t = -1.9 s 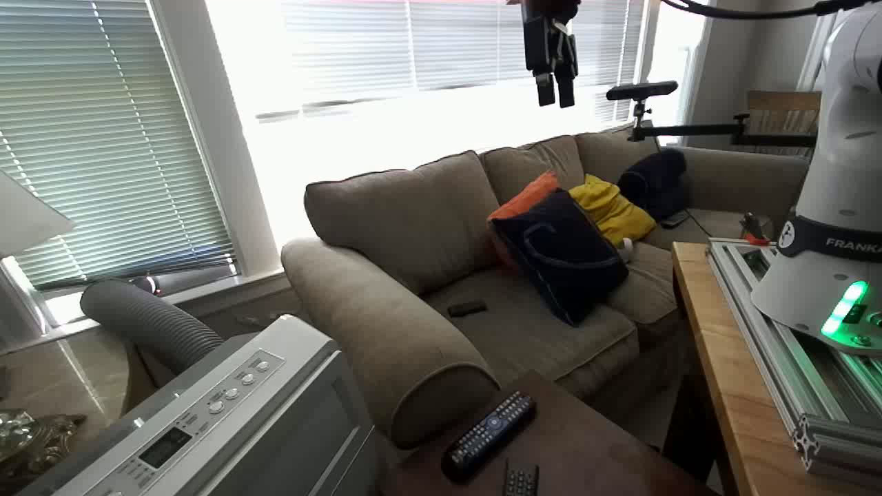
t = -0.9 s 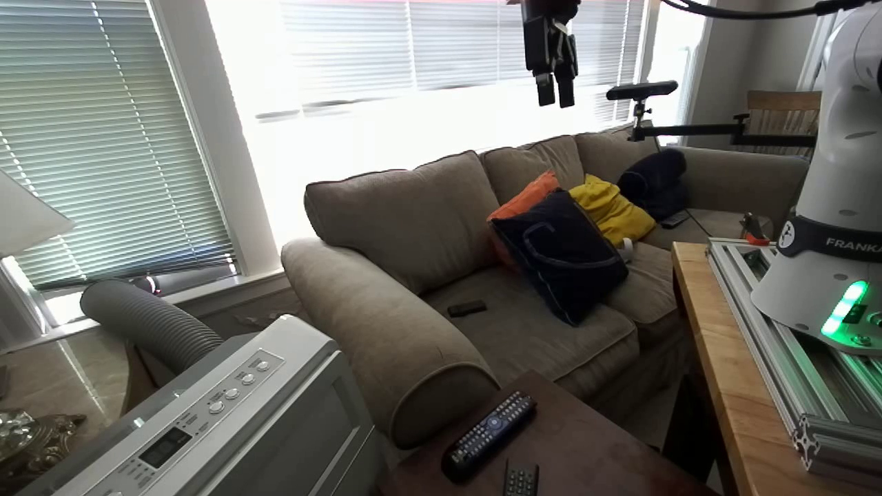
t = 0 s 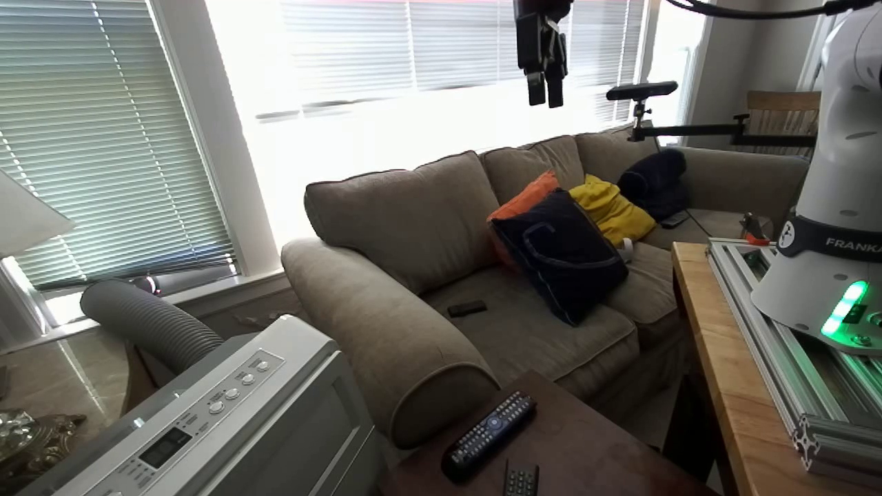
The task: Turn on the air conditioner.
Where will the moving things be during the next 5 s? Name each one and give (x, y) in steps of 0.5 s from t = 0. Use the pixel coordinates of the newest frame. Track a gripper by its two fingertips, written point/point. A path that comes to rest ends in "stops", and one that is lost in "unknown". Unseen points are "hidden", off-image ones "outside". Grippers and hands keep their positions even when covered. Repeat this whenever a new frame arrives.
gripper: (556, 107)/(538, 105) (509, 107)/(496, 98) (423, 110)/(406, 93) (361, 124)/(339, 105) (353, 128)/(329, 110) (316, 153)/(281, 146) (256, 241)/(205, 266) (153, 310)/(42, 372) (65, 372)/outside (28, 421)/outside (101, 440)/outside

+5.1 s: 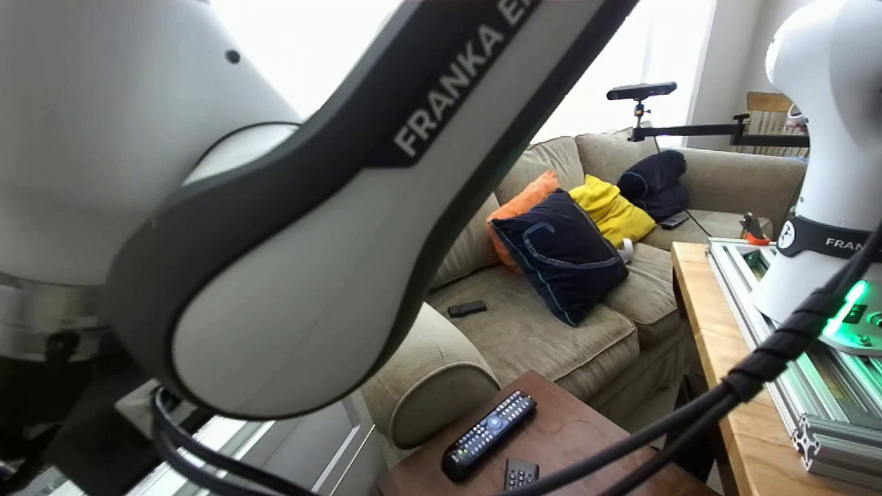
gripper: (112, 439)/outside (72, 464)/outside outside outside outside outside outside outside outside outside outside

